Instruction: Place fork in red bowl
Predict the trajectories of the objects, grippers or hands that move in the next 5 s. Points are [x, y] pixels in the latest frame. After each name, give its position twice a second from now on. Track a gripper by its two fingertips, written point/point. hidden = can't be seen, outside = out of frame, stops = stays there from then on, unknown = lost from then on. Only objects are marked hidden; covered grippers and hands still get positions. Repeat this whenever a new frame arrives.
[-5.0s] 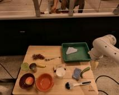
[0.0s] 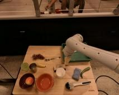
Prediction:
robot's right gripper: [65, 64]/[63, 53] [63, 64]/[61, 52] [61, 63]/[59, 52] [60, 63]/[58, 53] [58, 63]/[57, 53] [57, 64]/[56, 54] [56, 64]/[56, 54] [57, 64]/[56, 55] [57, 64]/[56, 55] [57, 64]/[57, 55] [58, 64]/[57, 56]

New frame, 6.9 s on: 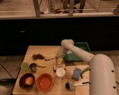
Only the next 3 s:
robot's right gripper: [58, 65]/[56, 56] [56, 65]/[53, 56] [54, 65]/[51, 56] [53, 65]/[50, 56] [52, 65]/[50, 57] [51, 62]/[50, 60] [51, 61]/[51, 60]

